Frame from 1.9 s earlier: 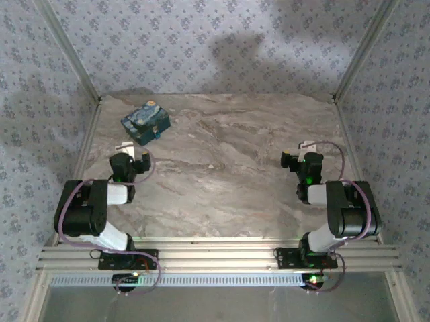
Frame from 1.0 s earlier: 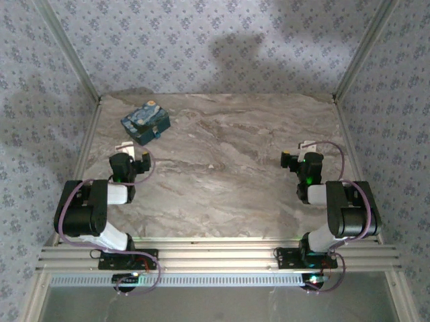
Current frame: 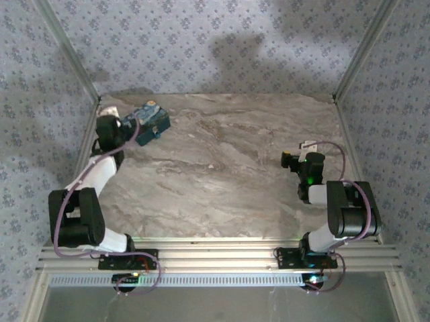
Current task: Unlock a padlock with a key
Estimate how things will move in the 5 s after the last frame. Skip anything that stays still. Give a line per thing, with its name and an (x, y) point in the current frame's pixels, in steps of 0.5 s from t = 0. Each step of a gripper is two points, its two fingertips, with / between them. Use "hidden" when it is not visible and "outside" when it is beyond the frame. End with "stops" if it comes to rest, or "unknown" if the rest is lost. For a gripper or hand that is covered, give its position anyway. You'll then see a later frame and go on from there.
blue Starry Night tin box: (145, 123) (145, 123) (148, 123) (195, 144) (197, 154) (199, 162) (198, 163) (198, 163) (201, 158) (203, 155) (203, 155)
small blue padlock: (157, 134) (157, 134) (159, 134) (206, 156) (203, 169) (200, 179) (196, 180) (196, 179) (207, 174) (211, 170) (211, 170)
robot's left gripper: (110, 127)/(133, 120) (116, 134)/(129, 120) (133, 138)/(140, 129) (179, 158)/(189, 153) (175, 169)/(186, 164) (172, 167)/(183, 163) (171, 154)/(184, 148) (169, 164)/(182, 158) (183, 163)/(195, 157) (180, 164)/(193, 157) (169, 164)/(183, 158)
robot's right gripper: (288, 151)/(312, 152) (295, 132)/(320, 135) (286, 133)/(308, 140) (268, 134)/(289, 141) (237, 149)/(257, 151) (206, 149)/(222, 150) (212, 151)/(229, 153) (206, 151)/(222, 155) (203, 134)/(218, 138) (225, 117)/(240, 123) (268, 130)/(277, 133)

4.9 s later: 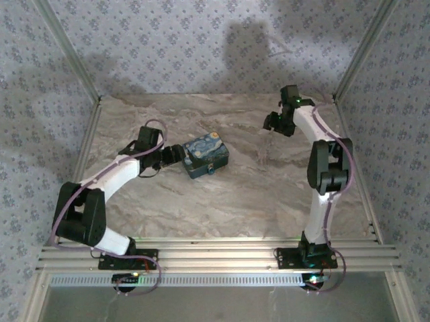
small silver keys: (271, 136) (271, 136) (271, 136) (267, 143) hidden hidden (200, 168) (197, 170) stops
robot's left gripper: (169, 160)/(183, 154) (168, 170)/(182, 164) (169, 173)/(184, 167) (167, 177)/(182, 171) (164, 180)/(178, 174) (170, 170)/(176, 163) (185, 168)/(191, 161) (189, 168)/(194, 160) (190, 167)/(195, 160) (190, 168)/(196, 158) (189, 173)/(192, 163)
robot's right gripper: (267, 126)/(279, 130) (267, 128)/(275, 130) (268, 129)/(276, 131) (271, 137)/(272, 137) (250, 153)/(250, 153) (220, 154)/(220, 154) (202, 165)/(202, 165) (197, 166)/(197, 166) stops

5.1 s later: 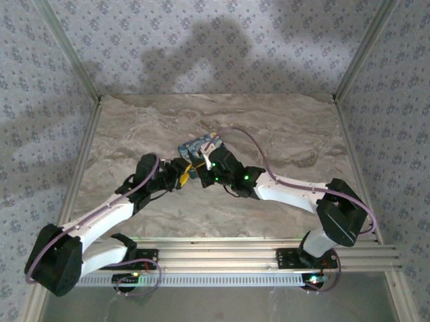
small silver keys: (194, 170) (193, 170) (195, 178) (197, 183) hidden hidden (200, 190) hidden (209, 184) (207, 182) (203, 185)
robot's left gripper: (188, 174)/(191, 164) (190, 170)/(192, 162) (190, 161)/(190, 161) (181, 159)/(182, 158) (171, 183)/(177, 179) (166, 188)/(173, 183) (165, 189)/(173, 184) (166, 189)/(175, 184) (183, 181)/(191, 177) (196, 174)/(203, 171) (197, 175)/(202, 174)
robot's right gripper: (197, 166)/(197, 166) (195, 165)/(195, 165) (192, 167)/(194, 166) (202, 165)/(203, 164) (197, 177)/(206, 175) (195, 184)/(204, 182) (200, 184)/(203, 183) (204, 190)/(204, 190) (209, 184)/(209, 184) (210, 180)/(210, 180) (204, 186)/(204, 186)

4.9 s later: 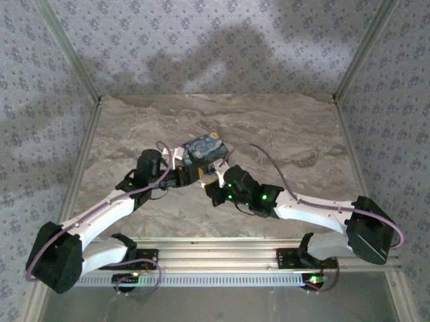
small silver keys: (204, 185) (201, 185) (200, 186) (198, 182) (204, 179) (202, 182) (200, 185) (200, 180) (199, 178) (200, 175) (203, 172)
robot's left gripper: (198, 174)/(203, 173) (199, 179)/(202, 177) (201, 179)/(201, 179) (198, 170)/(199, 170) (206, 172)/(206, 172) (206, 176)/(206, 176) (206, 176)/(206, 176) (199, 162)/(202, 166) (201, 164)/(202, 166) (201, 167)/(202, 168) (204, 171)/(204, 172)
robot's right gripper: (205, 185)/(205, 185) (202, 185)/(202, 185) (202, 186)/(202, 186) (204, 181)/(213, 175) (204, 185)/(209, 179) (204, 185)/(207, 181) (202, 184)/(202, 184) (203, 179)/(203, 179) (202, 175)/(202, 175) stops

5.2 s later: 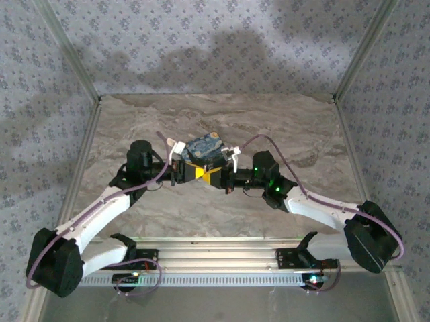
small silver keys: (204, 170) (204, 168) (206, 176) (208, 174) (216, 169) (213, 168) (215, 169) (215, 169) (216, 170) (195, 170) (173, 169)
robot's left gripper: (204, 172)/(204, 172) (201, 170)/(202, 170) (205, 180)/(205, 180) (204, 177)/(205, 179) (203, 168)/(206, 169) (209, 163)/(210, 165) (213, 168)/(214, 170) (213, 168)/(214, 170) (213, 169)/(213, 169) (194, 171)/(194, 171) (167, 171)/(168, 171)
robot's right gripper: (203, 175)/(203, 175) (210, 172)/(216, 167) (206, 173)/(210, 170) (205, 172)/(205, 172) (219, 161)/(219, 161) (215, 162)/(215, 162) (214, 161)/(214, 161) (214, 161)/(214, 161) (214, 160)/(214, 160) (223, 155)/(233, 156) (223, 135)/(233, 136)

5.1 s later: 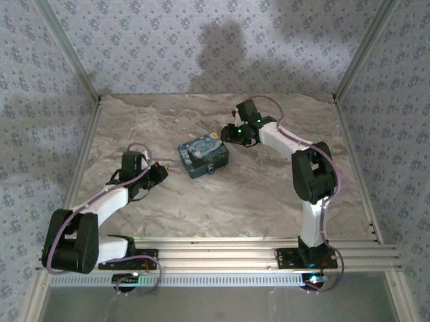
small silver keys: (169, 169) hidden hidden hidden (168, 175) (169, 180) (169, 180) (170, 182) (185, 190) (194, 188) (196, 185)
robot's left gripper: (167, 171)/(167, 171) (180, 161)/(180, 161) (185, 160)/(185, 160) (168, 164)/(169, 164) (166, 176)/(166, 176) (166, 182)/(166, 182) (166, 183)/(166, 183) (167, 184)/(167, 184) (182, 190)/(182, 190) (191, 191)/(191, 191) (195, 186)/(196, 186)
robot's right gripper: (223, 136)/(231, 137) (223, 144)/(228, 146) (230, 147)/(242, 149) (215, 176)/(227, 174) (204, 177)/(215, 176) (202, 174)/(212, 173) (204, 173)/(212, 173) (206, 170)/(210, 170) (201, 173)/(205, 173) (200, 173)/(203, 173) (201, 169)/(205, 170)

